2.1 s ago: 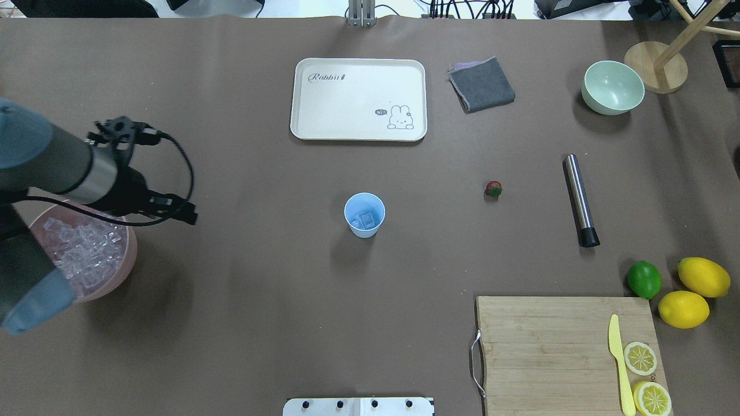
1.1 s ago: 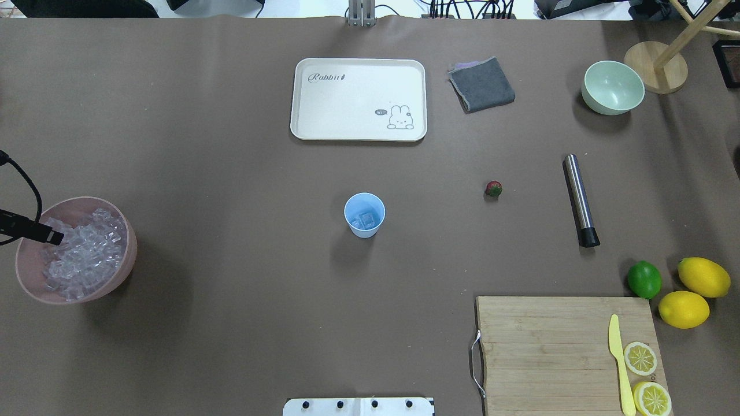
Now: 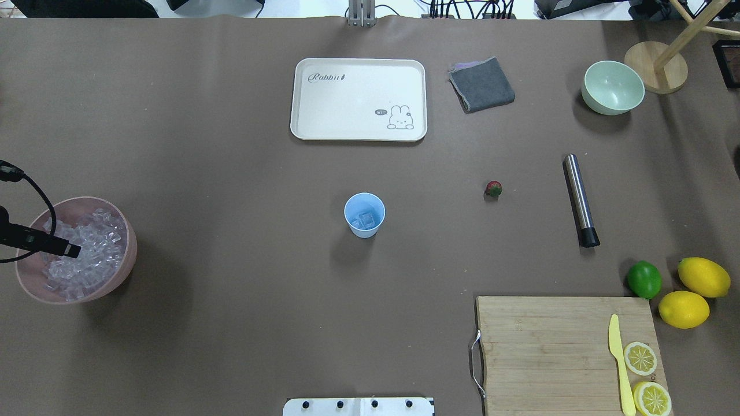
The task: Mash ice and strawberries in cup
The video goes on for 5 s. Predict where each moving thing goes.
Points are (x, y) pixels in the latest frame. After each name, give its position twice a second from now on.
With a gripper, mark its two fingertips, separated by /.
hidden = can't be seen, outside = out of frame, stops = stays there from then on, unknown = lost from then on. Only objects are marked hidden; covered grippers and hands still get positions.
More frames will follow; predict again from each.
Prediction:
clear ice cube: (79, 268) (79, 268) (79, 268) (79, 268) (79, 268) (79, 268) (77, 269) (76, 267) (74, 265) (72, 262) (137, 229)
robot's left gripper: (47, 244)/(76, 252) (55, 253)/(80, 260) (57, 263)/(79, 270) (60, 264)/(79, 270) (65, 264)/(79, 269) (67, 264)/(80, 268) (65, 265)/(77, 268) (64, 266)/(74, 269) (67, 267)/(75, 269) (63, 260)/(71, 262) (105, 222)/(113, 224)

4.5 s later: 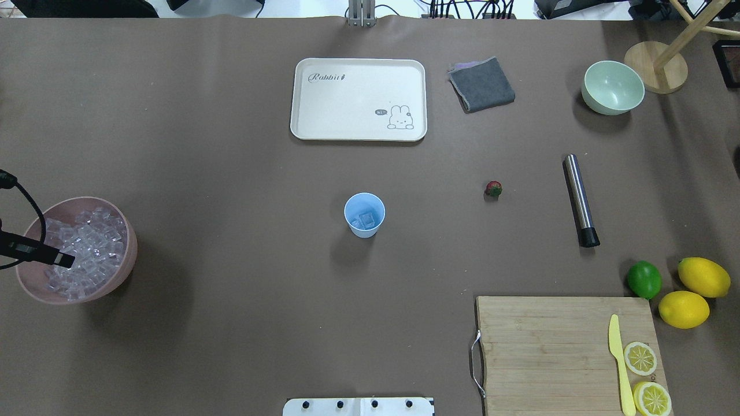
clear ice cube: (72, 262) (141, 227) (210, 193) (299, 206) (342, 210) (354, 207) (360, 208) (364, 214) stops
robot's left gripper: (64, 259)/(72, 261) (109, 220)/(117, 221) (202, 190)/(211, 189) (294, 203)/(305, 201) (337, 208)/(349, 206) (347, 203)/(358, 201) (352, 203)/(363, 200) (347, 203)/(371, 198) (322, 200)/(365, 191) (230, 181)/(274, 174) (94, 153)/(137, 151)

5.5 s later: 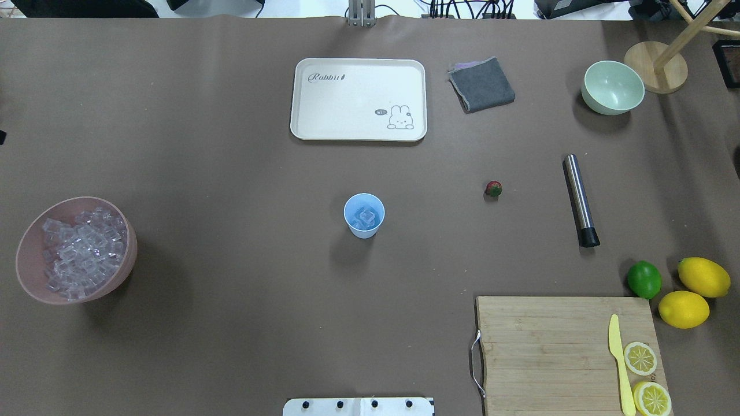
robot's left gripper: outside/(1, 140) outside outside outside outside outside outside outside stops
robot's right gripper: outside outside outside outside outside outside outside outside outside outside (685, 112)/(733, 119)

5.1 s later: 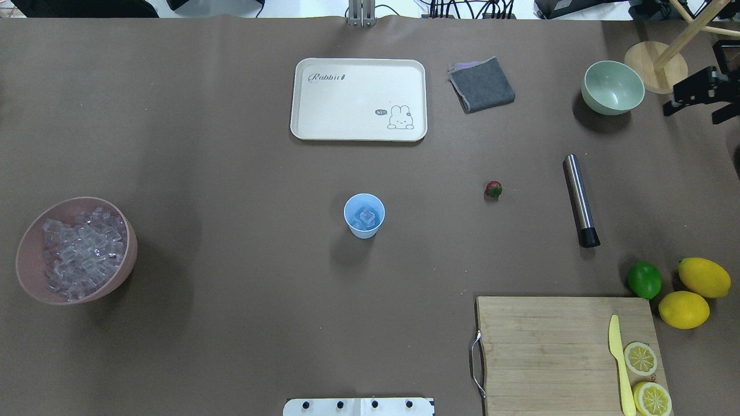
red strawberry: (494, 190) (494, 190) (494, 190) (494, 190) (494, 190) (493, 190) (488, 177) (469, 163) (419, 178) (375, 195) (363, 208)
robot's right gripper: (662, 114)/(709, 121) (571, 129)/(614, 135) (508, 151)/(550, 151) (478, 174)/(518, 171) (475, 184)/(511, 180) (476, 186)/(497, 184) (476, 174)/(488, 173) (456, 157)/(469, 156) (404, 174)/(419, 173) (360, 184)/(374, 183) (350, 183)/(365, 182)

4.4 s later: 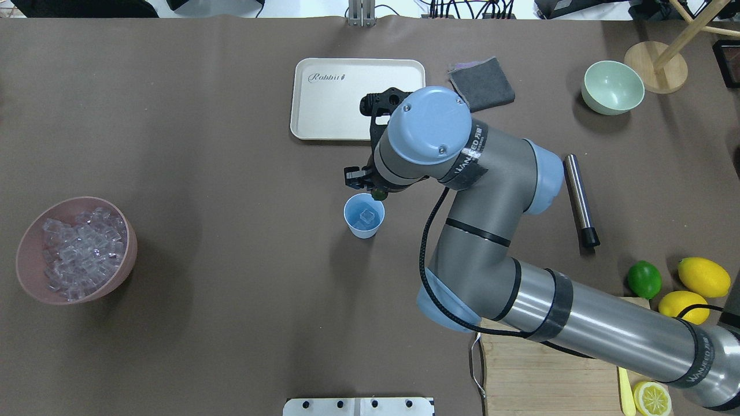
red strawberry: (378, 192) (366, 205) (354, 217) stops
robot's right gripper: (366, 183)/(381, 182) (350, 183)/(365, 181) (346, 183)/(376, 180) (370, 179)/(416, 176) (467, 147)/(512, 142) (551, 123)/(591, 118) (563, 135)/(601, 131) (549, 156)/(586, 150) (560, 169)/(587, 165) (563, 177)/(581, 175) (560, 174)/(572, 172)

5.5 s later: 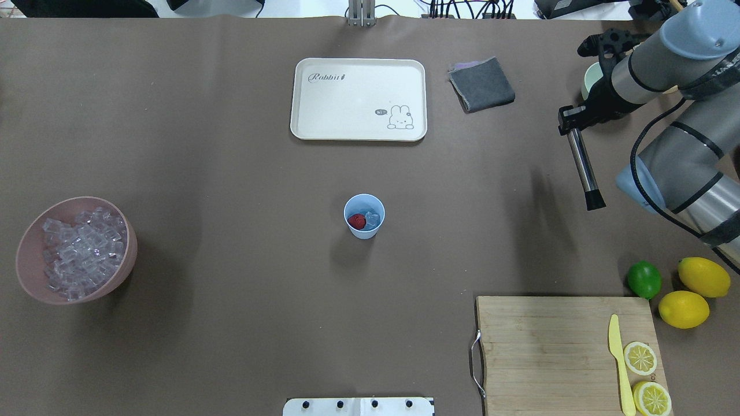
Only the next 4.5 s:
steel muddler with black tip: (582, 159) (569, 128) (511, 134) (430, 150) (387, 139) (369, 129) (366, 142) (364, 157) (362, 172) (362, 168)
robot's right gripper: (560, 134)/(573, 132) (552, 97)/(566, 94) (491, 103)/(504, 99) (407, 119)/(420, 113) (368, 105)/(381, 99) (351, 94)/(365, 89) (346, 107)/(359, 102) (346, 125)/(359, 120) (345, 143)/(357, 138) (345, 140)/(357, 135)

